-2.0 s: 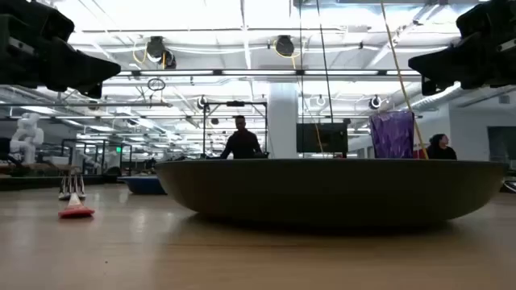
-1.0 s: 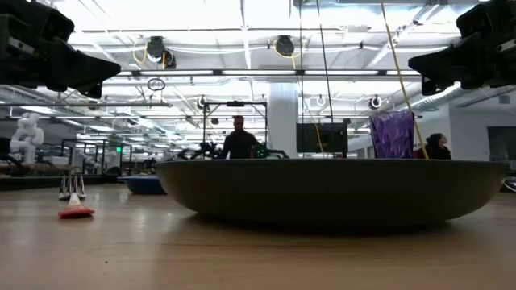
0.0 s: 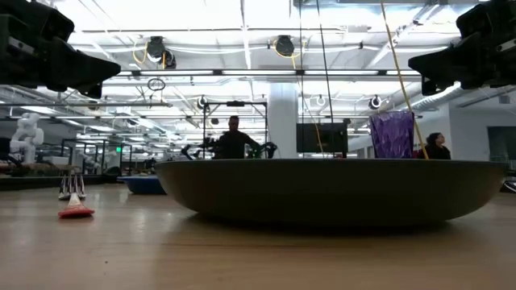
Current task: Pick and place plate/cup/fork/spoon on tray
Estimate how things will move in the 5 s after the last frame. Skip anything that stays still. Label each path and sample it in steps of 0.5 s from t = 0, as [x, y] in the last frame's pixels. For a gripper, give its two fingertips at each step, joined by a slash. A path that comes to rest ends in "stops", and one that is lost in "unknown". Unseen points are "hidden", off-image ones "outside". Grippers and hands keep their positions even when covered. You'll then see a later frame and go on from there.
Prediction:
robot's left gripper: [119, 69]/[118, 69] [119, 69]/[118, 69] [119, 69]/[118, 69] [119, 69]/[118, 69] [125, 73]/[124, 72] [125, 66]/[125, 65] [122, 28]/[122, 27] [123, 25]/[122, 24] [121, 10]/[121, 9] outside outside
robot's right gripper: [413, 71]/[413, 71] [413, 71]/[413, 71] [413, 71]/[413, 71] [413, 71]/[413, 71] [413, 71]/[413, 71] [407, 45]/[407, 45] outside outside [376, 33]/[376, 33] [390, 77]/[389, 76] [403, 98]/[398, 96]

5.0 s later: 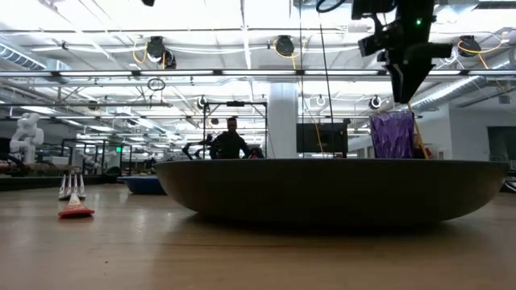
purple faceted cup: [393, 147] [393, 147] [393, 147] [385, 129] [351, 105] [329, 105] [320, 122] [323, 136] [325, 147] stops
robot's left gripper: outside outside outside outside outside [208, 0]/outside stops
robot's right gripper: [403, 98]/[398, 96] [396, 99]/[390, 96] [401, 113]/[397, 112] [395, 110]/[394, 110] [354, 75]/[354, 75] [325, 81]/[325, 81] [325, 101]/[325, 101] [329, 118]/[329, 118] [329, 126]/[329, 126] [325, 123]/[324, 123] [320, 82]/[320, 81]

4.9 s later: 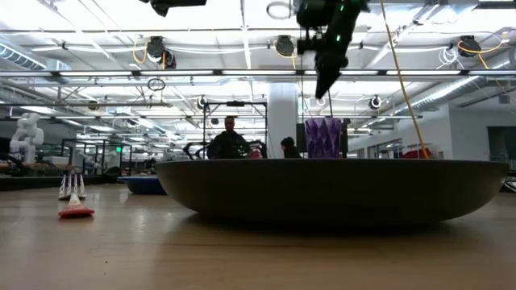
dark round plate: [331, 192] [331, 192] [331, 192] [331, 192] [331, 192] [331, 192] [333, 184] [328, 148] [310, 87] [296, 51] [292, 114]
robot's left gripper: [207, 2]/[207, 1] outside outside outside outside [264, 154]/[237, 162] [231, 213]/[208, 228] [221, 114]/[218, 115] outside [265, 41]/[265, 41] [288, 106]/[287, 106]
robot's right gripper: [321, 94]/[320, 93] [338, 46]/[338, 49] [374, 75]/[370, 81] [361, 37]/[356, 52] [370, 17]/[362, 36] [373, 14]/[364, 33] [374, 16]/[365, 34] [378, 22]/[368, 39] [395, 19]/[383, 36] [401, 7]/[389, 23] [397, 3]/[386, 11]

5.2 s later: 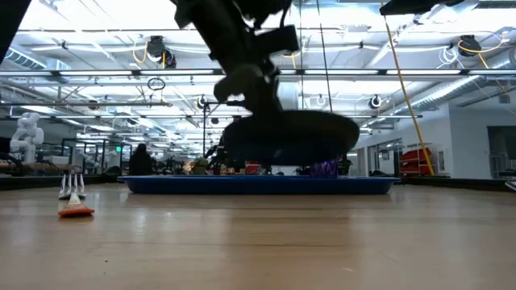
dark round plate: [290, 139] [284, 160] [285, 164] [285, 176] stops
robot's left gripper: [286, 131]/[286, 131] [280, 159]/[279, 160] [285, 156]/[284, 158] [284, 153]/[285, 154] [263, 79]/[265, 76] [150, 95]/[155, 93] [93, 138]/[100, 139] [74, 167]/[83, 168] [63, 167]/[95, 169] [62, 188]/[89, 192] [77, 206]/[79, 206]
robot's right gripper: [395, 3]/[385, 9] [389, 9]/[381, 13] [389, 9]/[381, 14] [390, 21]/[381, 25] [386, 12]/[378, 16] outside outside outside outside outside outside

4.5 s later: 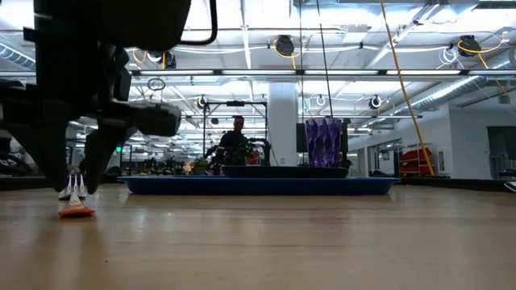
orange-handled fork: [75, 198] [70, 197] [76, 194] [123, 180] [171, 166] [205, 159] [211, 168] [211, 171] [211, 175] [211, 178] [212, 179]
robot's left gripper: [62, 188]/[89, 192] [77, 206]/[79, 206] [107, 194]/[109, 195] [150, 156]/[152, 157] [171, 147]/[174, 148] [215, 156]/[217, 157] [212, 167]/[215, 168] [210, 175]/[213, 176] [210, 177]/[212, 177] [209, 175]/[213, 176] [207, 155]/[220, 158]
robot's right gripper: outside outside outside outside outside outside/[368, 2] [380, 0]/[369, 5] [381, 4]/[370, 8] [381, 4]/[370, 8] [381, 4]/[370, 8] [383, 9]/[372, 13]

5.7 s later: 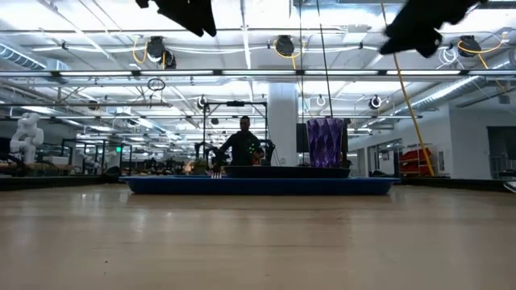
yellow-handled spoon: [512, 187] [512, 187] [512, 187] [502, 178] [454, 134] [405, 91] [347, 49] [300, 25] [294, 23] [292, 27] [289, 34]
robot's left gripper: [204, 37]/[215, 37] [204, 39]/[215, 36] [201, 28]/[212, 23] [201, 25]/[212, 20] [200, 24]/[211, 19] [201, 24]/[211, 20] [210, 22]/[219, 19] [246, 21]/[260, 17] [285, 25]/[304, 17] [300, 33]/[310, 30] [295, 29]/[297, 28]
robot's right gripper: [384, 30]/[381, 45] outside outside outside outside [434, 103]/[434, 104] [333, 41]/[333, 42] [293, 5]/[293, 7] outside outside outside/[297, 0]

